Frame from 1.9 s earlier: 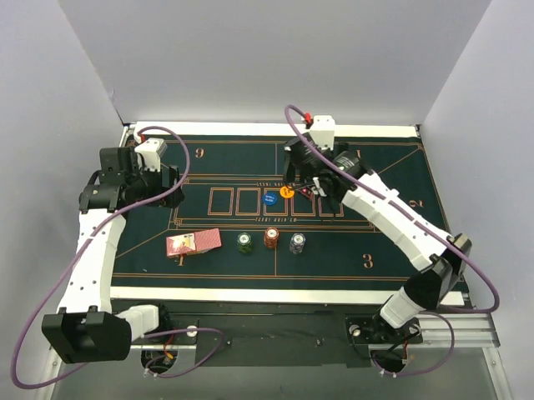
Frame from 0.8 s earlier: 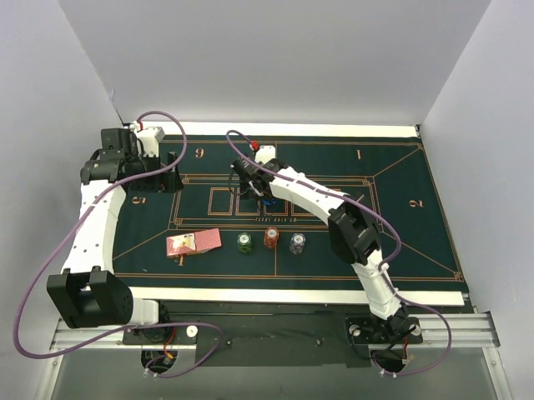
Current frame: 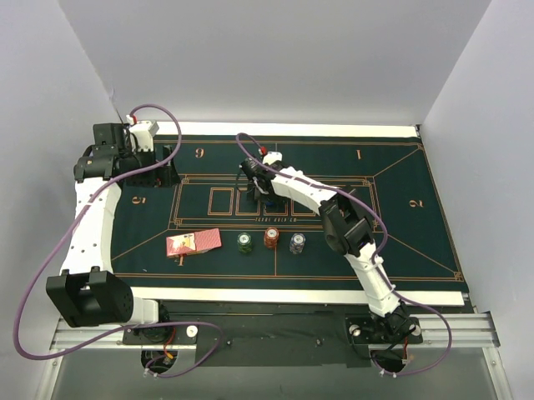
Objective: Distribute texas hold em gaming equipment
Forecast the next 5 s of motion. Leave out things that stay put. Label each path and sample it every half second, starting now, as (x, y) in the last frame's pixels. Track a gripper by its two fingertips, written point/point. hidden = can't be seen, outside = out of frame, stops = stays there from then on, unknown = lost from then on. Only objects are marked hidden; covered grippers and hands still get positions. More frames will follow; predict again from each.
blue round blind button: (270, 198) (266, 199) (234, 202) (206, 211) stops
orange round blind button: hidden (287, 192) hidden (287, 192) (287, 192) hidden hidden hidden hidden (294, 178) (293, 181)
right gripper: (261, 202)/(278, 204) (258, 200)/(273, 202) (226, 202)/(241, 205) (199, 209)/(221, 210) (252, 183)/(278, 185) (275, 196)/(295, 200) (280, 198)/(298, 201) (275, 189)/(291, 190) (280, 176)/(297, 177) (285, 167)/(302, 170) (290, 177)/(309, 182)

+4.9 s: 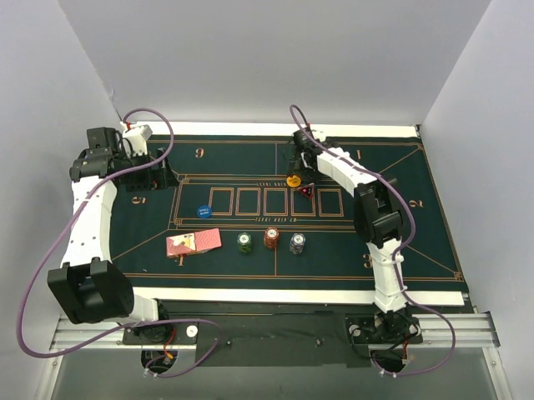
orange round blind button: (293, 181) hidden hidden hidden hidden hidden hidden (303, 165) stops
red and black triangular marker: (306, 192) (306, 192) (306, 192) (306, 192) (306, 192) (306, 194) (318, 205) (334, 221) (338, 227) (338, 227) hidden
left gripper: (179, 182)/(169, 189) (178, 182)/(168, 189) (177, 182)/(167, 189) (177, 182)/(167, 189) (177, 182)/(167, 189) (176, 183)/(166, 190) (175, 184)/(165, 192) (175, 188)/(165, 195) (176, 194)/(166, 201) (176, 198)/(166, 205) (170, 196)/(160, 202)
right gripper: (291, 176)/(310, 181) (278, 185)/(297, 187) (280, 184)/(297, 187) (287, 179)/(302, 181) (293, 172)/(308, 173) (293, 179)/(310, 181) (305, 197)/(322, 199) (326, 212)/(343, 214) (310, 211)/(333, 214) (251, 213)/(279, 215) (227, 244)/(253, 241)

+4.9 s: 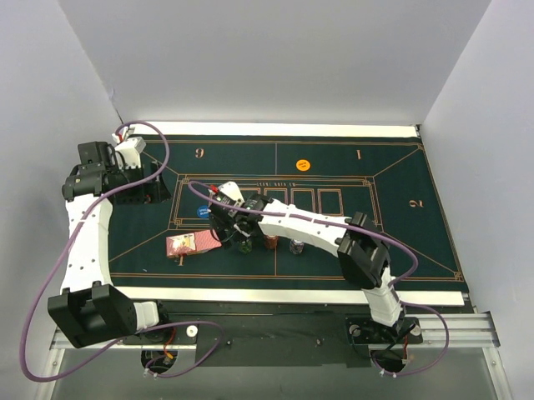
green poker chips: (244, 240) (244, 240) (244, 240) (244, 240) hidden (231, 208) (226, 208) (220, 208) (220, 208) (220, 208) hidden
single green poker chip: (244, 242) (244, 242) (244, 242) (244, 242) hidden (231, 209) (226, 209) (220, 211) (221, 215) (222, 220) hidden
right gripper: (226, 244)/(253, 241) (232, 246)/(252, 241) (235, 245)/(252, 240) (236, 244)/(252, 239) (229, 230)/(245, 226) (224, 214)/(239, 211) (219, 210)/(234, 207) (213, 209)/(229, 206) (214, 209)/(232, 205) (215, 208)/(235, 204) (220, 221)/(243, 216)

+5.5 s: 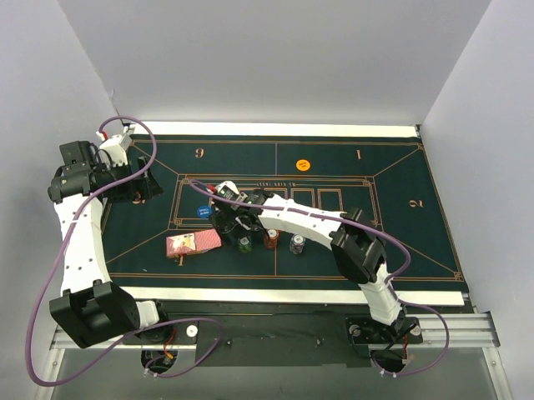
green poker chips: (244, 242) (244, 242) hidden hidden (244, 242) (244, 242) hidden hidden (290, 176) stops
right gripper: (227, 241)/(253, 234) (233, 246)/(255, 241) (237, 249)/(255, 243) (239, 251)/(255, 244) (238, 249)/(254, 243) (237, 247)/(253, 241) (246, 221)/(262, 216) (272, 185)/(287, 183) (284, 175)/(299, 175) (280, 175)/(296, 175) (278, 171)/(299, 173)

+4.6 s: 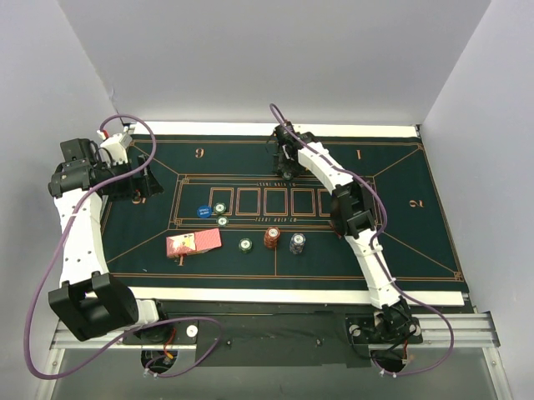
green poker chips: (245, 245) (245, 245) (245, 245) (245, 245) hidden hidden hidden hidden (347, 206) (355, 212) (358, 215)
left gripper: (163, 191)/(153, 198) (162, 192)/(152, 198) (159, 194)/(149, 202) (159, 197)/(149, 204) stops
right gripper: (279, 174)/(295, 175) (278, 170)/(300, 172) (223, 227)/(249, 221) (229, 241)/(254, 235) (235, 252)/(257, 245) (237, 251)/(254, 245) (238, 250)/(254, 244) (250, 222)/(266, 218) (317, 206)/(333, 207) (347, 210)/(363, 212) (342, 207)/(361, 212)

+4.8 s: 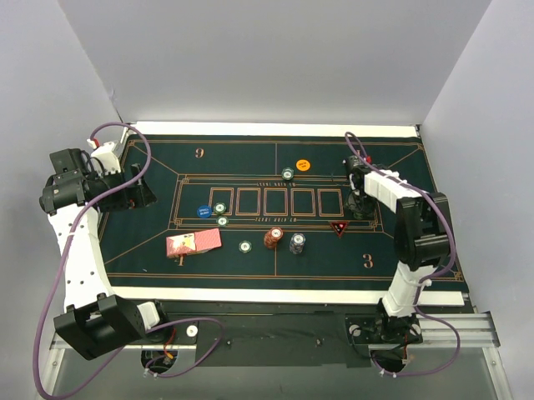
red poker chips: (275, 234) (275, 234) (275, 234) (275, 234) (273, 234) (272, 235) (271, 235) (263, 228) (242, 208) (236, 204) (234, 205)
right gripper: (350, 212)/(367, 215) (325, 199)/(347, 205) (289, 207)/(316, 210) (259, 235)/(285, 231) (259, 239)/(283, 235) (261, 239)/(281, 235) (262, 238)/(280, 234) (256, 231)/(271, 227) (235, 210)/(251, 207) (229, 204)/(244, 202) (226, 205)/(245, 203)

